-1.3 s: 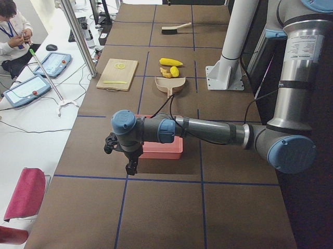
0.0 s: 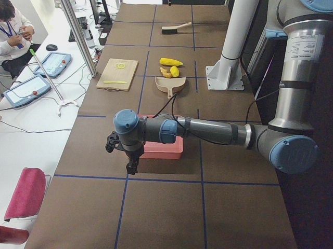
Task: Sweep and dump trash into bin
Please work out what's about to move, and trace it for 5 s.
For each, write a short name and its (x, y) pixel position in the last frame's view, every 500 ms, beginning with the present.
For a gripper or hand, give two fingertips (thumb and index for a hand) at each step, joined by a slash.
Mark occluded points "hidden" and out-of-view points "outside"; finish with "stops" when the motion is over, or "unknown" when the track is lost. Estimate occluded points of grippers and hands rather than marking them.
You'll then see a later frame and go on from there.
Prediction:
hand brush with black bristles: (174, 29) (174, 29) (174, 29) (174, 29) (174, 29) (174, 29) (173, 29) (173, 29) (172, 29) (170, 34) (168, 38)
robot's left gripper: (136, 172)/(142, 154) (131, 159)/(139, 143) (130, 134)/(140, 122) (133, 112)/(145, 103) (138, 97)/(151, 90) (141, 94)/(153, 87) (141, 93)/(154, 88) (142, 93)/(155, 88) (147, 88)/(160, 85) (158, 89)/(171, 88) (163, 92)/(176, 92)
robot's right gripper: (170, 5)/(169, 1) (170, 6)/(169, 2) (171, 11)/(171, 8) (176, 15)/(177, 11) (180, 23)/(180, 19) (184, 27)/(184, 23) (186, 29)/(185, 24) (185, 29)/(185, 26) (185, 28)/(184, 27) (182, 32)/(182, 31) (180, 37)/(180, 36)

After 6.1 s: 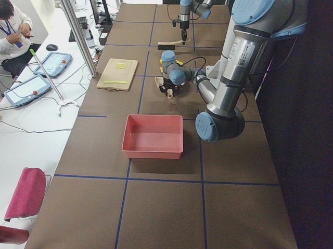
beige dustpan: (170, 85) (169, 85) (168, 85) (167, 84) (166, 82) (166, 80) (166, 78) (167, 77) (167, 76) (165, 74) (157, 70)
hand brush with black bristles: (170, 45) (173, 49) (177, 52) (177, 55) (176, 59) (175, 60) (175, 62) (173, 60) (171, 59) (169, 55) (169, 46)
yellow toy corn cob: (171, 62) (171, 62) (171, 62) (170, 63) (170, 63) (170, 66) (169, 69) (170, 69) (170, 70) (168, 69) (160, 65)
tan toy ginger root: (165, 73) (165, 73) (165, 73) (165, 73) (165, 72) (162, 73) (160, 73) (160, 73) (160, 73) (157, 72) (149, 68)
human hand on the left: (20, 34)/(22, 35) (19, 33)/(22, 35) (18, 33)/(21, 35) (18, 33)/(21, 35) (18, 33)/(21, 35) (18, 33)/(21, 35) (18, 32)/(20, 33) (13, 28)/(14, 27) (8, 24)/(8, 21) (5, 21)/(4, 17) outside
robot's left gripper: (166, 96)/(174, 95) (164, 95)/(169, 95) (164, 95)/(169, 95) (164, 95)/(168, 95) (163, 93)/(168, 93) (163, 90)/(167, 90) (164, 87)/(169, 88) (166, 87)/(170, 87) (166, 87)/(170, 87) (166, 86)/(170, 87) (161, 82)/(166, 82)
robot's right gripper: (184, 44)/(183, 43) (185, 48)/(185, 47) (190, 52)/(190, 51) (191, 55)/(191, 53) (192, 57)/(192, 55) (192, 59)/(192, 58) (192, 63)/(192, 61) (192, 65)/(192, 64) (189, 62)/(189, 61) (186, 55)/(186, 54) (183, 46)/(183, 45)

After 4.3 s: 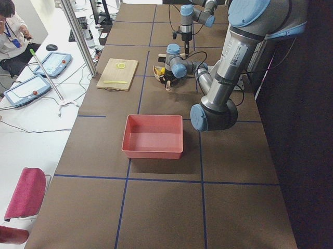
beige dustpan: (168, 75) (160, 71) (152, 67) (149, 83) (147, 105) (146, 123) (146, 132) (146, 140) (149, 134) (156, 111) (163, 88)
hand brush with black bristles: (170, 58) (169, 49) (169, 41) (168, 38) stops
yellow toy corn cob: (171, 71) (163, 67) (155, 63) (152, 77) (149, 97) (148, 113) (151, 119) (154, 125) stops
tan toy ginger root: (160, 73) (152, 70) (144, 66) (140, 82) (137, 103) (136, 121) (140, 128) (144, 135) (146, 139) stops
human hand on the left: (5, 21)/(4, 17) outside outside outside outside (3, 20)/(3, 17) (7, 21)/(9, 21) (12, 22)/(14, 24) (13, 23)/(17, 26) (12, 24)/(15, 27) (11, 26)/(14, 27)
human hand on the right: (23, 30)/(25, 35) (20, 28)/(24, 31) (17, 25)/(23, 26) (16, 25)/(22, 26) (16, 26)/(22, 28) (16, 26)/(22, 29) (16, 26)/(21, 29) (16, 26)/(21, 29) (15, 26)/(20, 29) stops
robot's left gripper: (166, 87)/(170, 87) (164, 84)/(168, 85) (155, 80)/(160, 80) (151, 94)/(156, 93) (149, 120)/(155, 119) (147, 145)/(154, 145) (136, 152)/(143, 154) (125, 147)/(131, 150) (132, 139)/(138, 141) (137, 109)/(143, 110) (156, 93)/(161, 94)
robot's right gripper: (187, 58)/(187, 56) (184, 50)/(184, 48) (182, 41)/(182, 40) (181, 38)/(181, 37) stops

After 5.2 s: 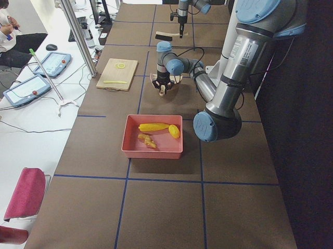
hand brush with black bristles: (168, 36) (168, 35) (169, 34) (171, 34) (172, 33) stops
robot's left gripper: (160, 93)/(165, 93) (166, 93)/(170, 94) (167, 94)/(171, 94) (164, 92)/(169, 93) (151, 87)/(163, 89) (139, 89)/(152, 91) (128, 99)/(143, 101) (120, 109)/(137, 109) (116, 138)/(133, 130) (125, 166)/(133, 147) (137, 173)/(140, 154)
robot's right gripper: (181, 38)/(181, 36) (181, 37)/(181, 35) (183, 35)/(183, 34) (185, 34)/(184, 32) (186, 33)/(186, 31) (186, 31)/(186, 29) (186, 31)/(186, 29) (184, 29)/(184, 26) (179, 17)/(181, 14) (175, 5)/(176, 2) outside

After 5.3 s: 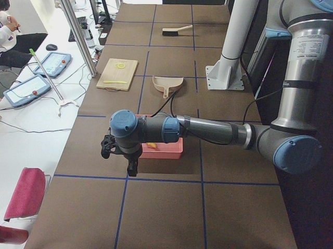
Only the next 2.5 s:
robot's left gripper: (136, 172)/(138, 153) (134, 167)/(137, 148) (142, 162)/(147, 146) (143, 173)/(146, 155) (148, 180)/(149, 162) (148, 181)/(150, 162)

